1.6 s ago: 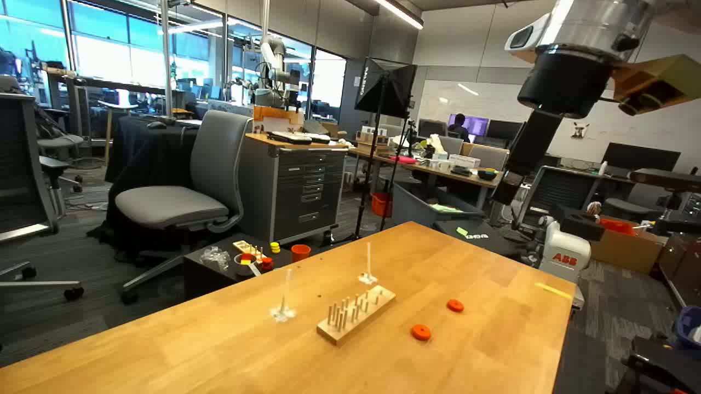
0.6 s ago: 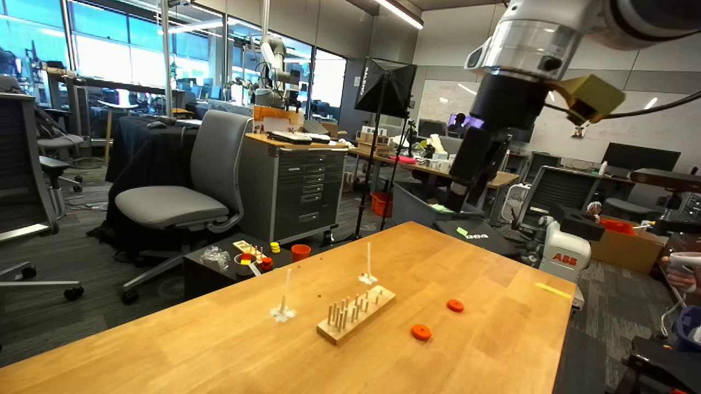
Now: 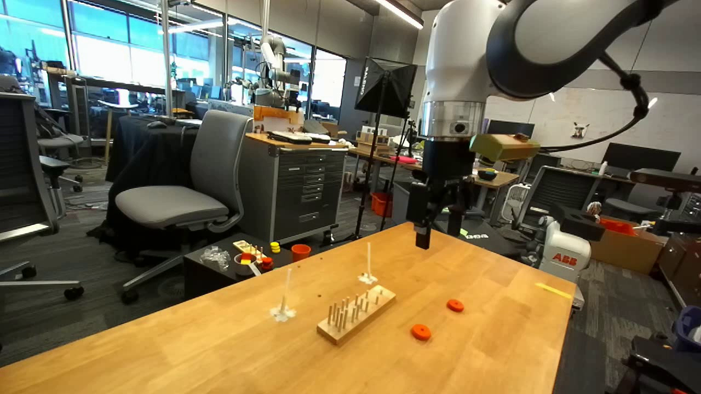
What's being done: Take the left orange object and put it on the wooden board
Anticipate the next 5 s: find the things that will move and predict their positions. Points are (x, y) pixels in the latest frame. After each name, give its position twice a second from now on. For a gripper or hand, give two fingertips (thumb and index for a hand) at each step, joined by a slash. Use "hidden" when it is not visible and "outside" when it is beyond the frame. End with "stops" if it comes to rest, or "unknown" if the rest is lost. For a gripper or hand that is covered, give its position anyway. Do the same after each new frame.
gripper: (452, 234)/(423, 246) (452, 237)/(422, 246) (451, 243)/(421, 254) (446, 268)/(416, 280) (436, 283)/(407, 296) (430, 299)/(401, 314) (436, 309)/(408, 325) (444, 314)/(417, 329) (441, 322)/(416, 338) (430, 327)/(409, 342) (425, 328)/(415, 335)

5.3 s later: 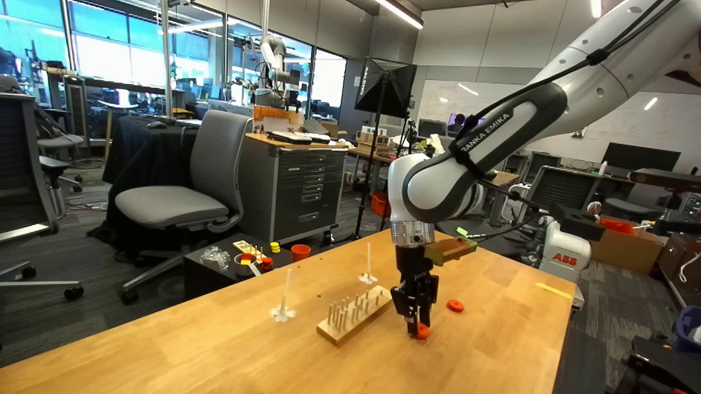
orange disc: (419, 331) (407, 308) (389, 282) (384, 283) (380, 288) (377, 293) (377, 294) (377, 295) (377, 294) (380, 300) (380, 302)
human hand: outside (690, 216)/(681, 229) (658, 223)/(646, 233) (660, 230)/(647, 239) (668, 238)/(654, 246) (675, 245)/(661, 253) (678, 250)/(665, 258) (681, 256)/(669, 263) (685, 258)/(673, 268) (684, 256)/(671, 263) (692, 213)/(681, 219)
gripper: (425, 327)/(414, 333) (413, 307)/(401, 311) (395, 282)/(381, 284) (390, 272)/(375, 273) (390, 274)/(375, 275) (385, 293)/(370, 295) (384, 287)/(369, 289) (385, 294)/(370, 296) (386, 294)/(370, 296) (389, 298)/(373, 301) (391, 283)/(359, 286)

